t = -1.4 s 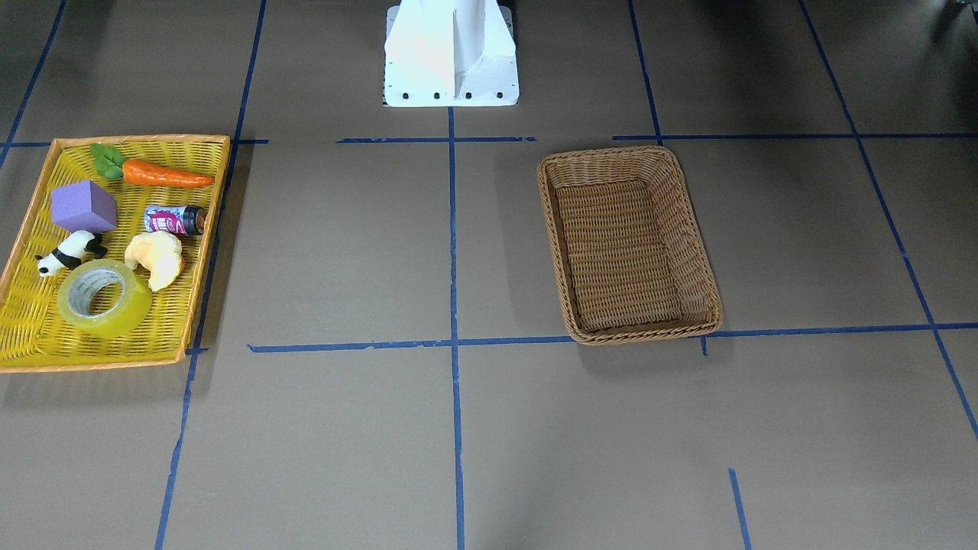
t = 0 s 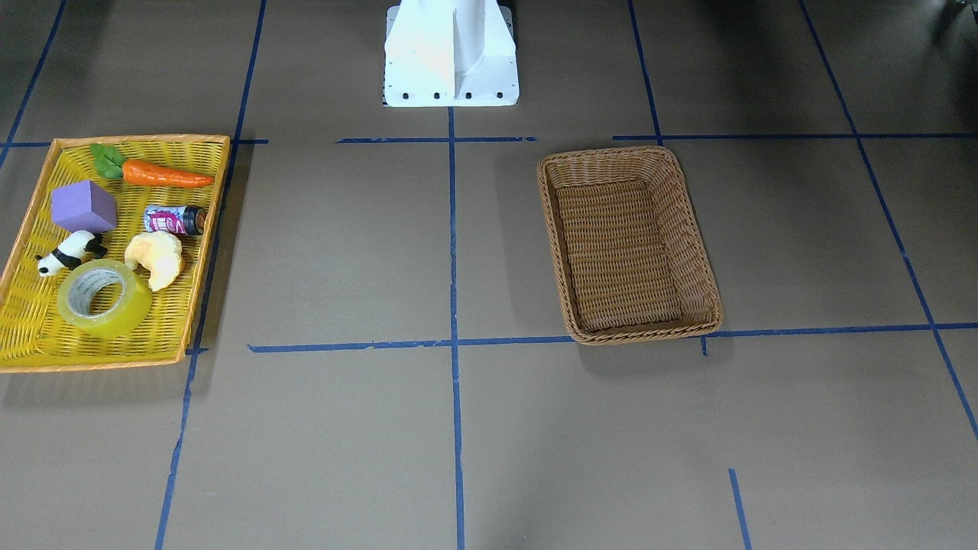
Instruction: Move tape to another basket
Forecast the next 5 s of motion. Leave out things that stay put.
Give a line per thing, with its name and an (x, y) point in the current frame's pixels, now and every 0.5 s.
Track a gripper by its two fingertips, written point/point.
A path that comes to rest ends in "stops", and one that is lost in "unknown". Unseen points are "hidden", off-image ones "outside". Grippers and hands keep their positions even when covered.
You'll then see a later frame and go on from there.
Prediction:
yellow tape roll: (104, 298) (104, 298) (104, 298) (104, 298) (104, 298) (104, 298) (104, 298) (104, 298) (103, 299) (111, 293) (127, 279)
robot's right gripper: outside outside outside (23, 281)/outside (71, 290)/(7, 298) (87, 294)/(24, 302) (94, 294)/(33, 302) (94, 295)/(40, 302) (80, 301)/(66, 302) (65, 299)/(51, 302) (68, 281)/(56, 284)

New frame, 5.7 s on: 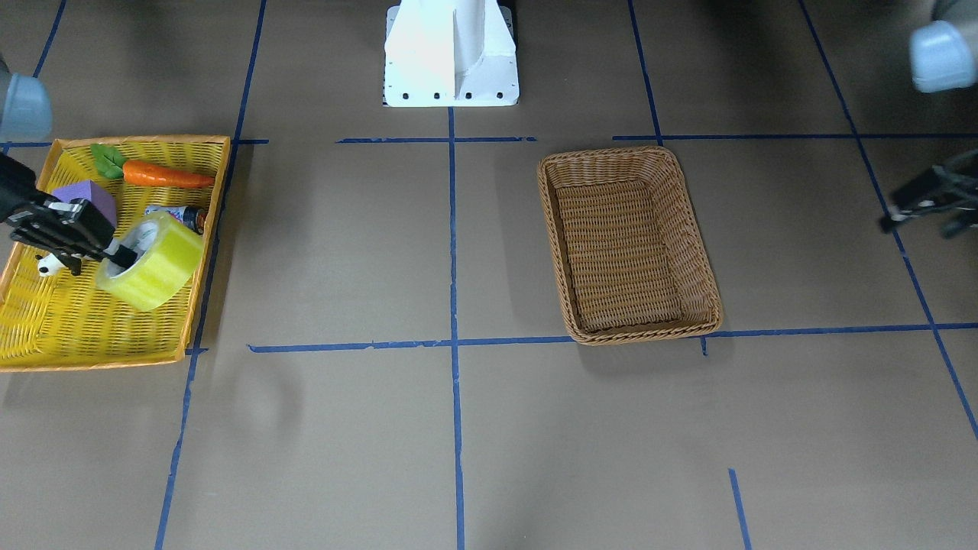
yellow tape roll: (150, 261) (224, 219) (298, 176) (343, 121) (378, 60) (405, 25) (423, 20) (440, 16) (450, 16) (461, 21) (497, 32)
robot's left gripper: (941, 232)/(885, 227) (737, 212)/(693, 208) (630, 175)/(598, 165) (563, 112)/(557, 87) (517, 50)/(526, 20) (481, 20)/outside (460, 9)/outside (448, 4)/outside (446, 1)/outside outside outside
robot's right gripper: (133, 262)/(124, 264) (202, 237)/(194, 240) (296, 194)/(291, 200) (351, 124)/(348, 133) (385, 50)/(383, 60) (407, 29)/(405, 39) (429, 20)/(427, 30) (441, 17)/(439, 27) (441, 19)/(439, 28) (438, 6)/(432, 39) (429, 3)/(422, 49)

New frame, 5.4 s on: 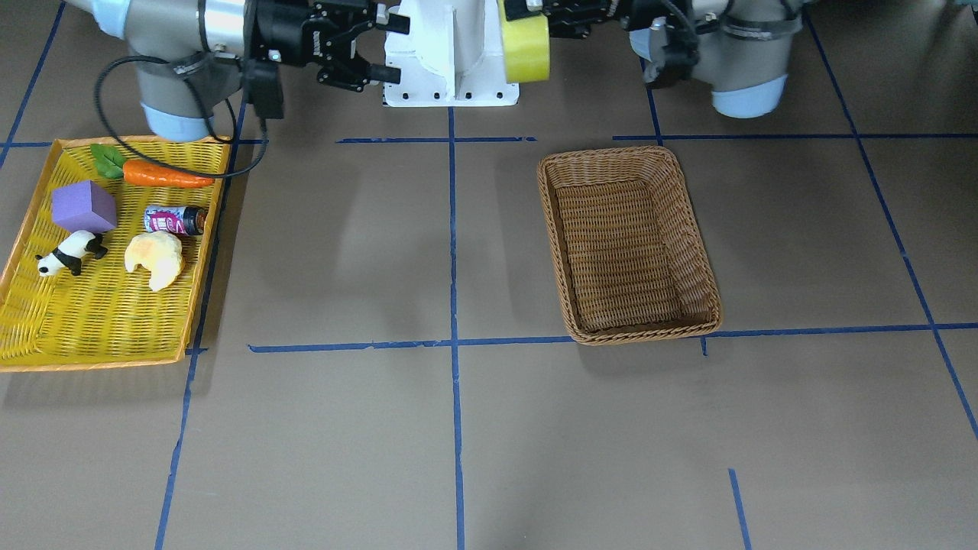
yellow tape roll: (524, 41) (561, 99) (598, 156) (623, 204) (630, 227) (627, 236) (625, 244) stops
robot's left gripper: (505, 21)/(505, 12) (553, 84)/(549, 78) (576, 150)/(568, 145) (602, 199)/(591, 196) (593, 223)/(582, 221) (603, 235)/(591, 234) (609, 239)/(592, 238) (640, 237)/(589, 232) (741, 231)/(682, 222) (896, 225)/(835, 215) outside/(970, 202)
robot's right gripper: (410, 32)/(401, 78) (338, 161)/(304, 196) (240, 266)/(181, 286) (123, 295)/(46, 313) (17, 278)/outside outside outside outside outside outside outside

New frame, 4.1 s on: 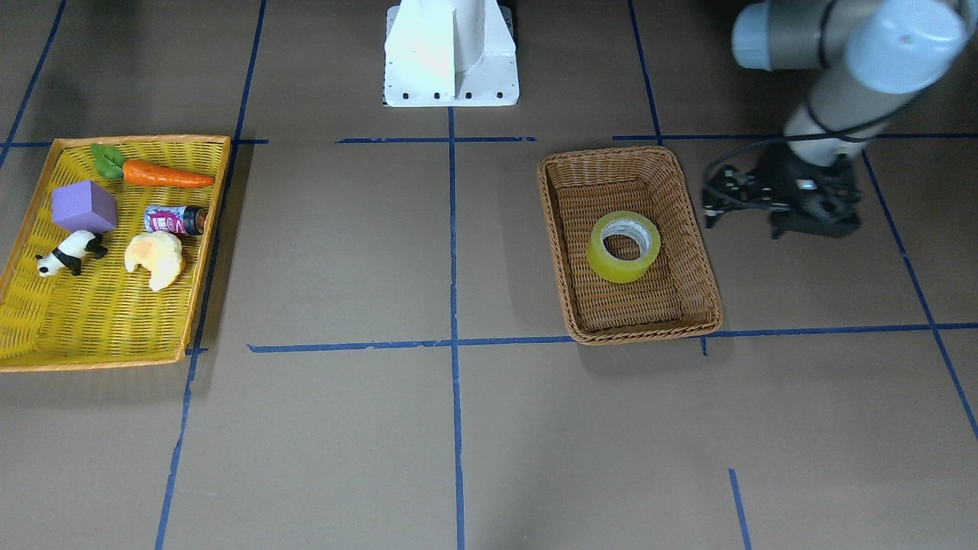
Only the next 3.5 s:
robot's left gripper: (772, 232)/(712, 222) (933, 220)/(872, 212) outside outside outside stops

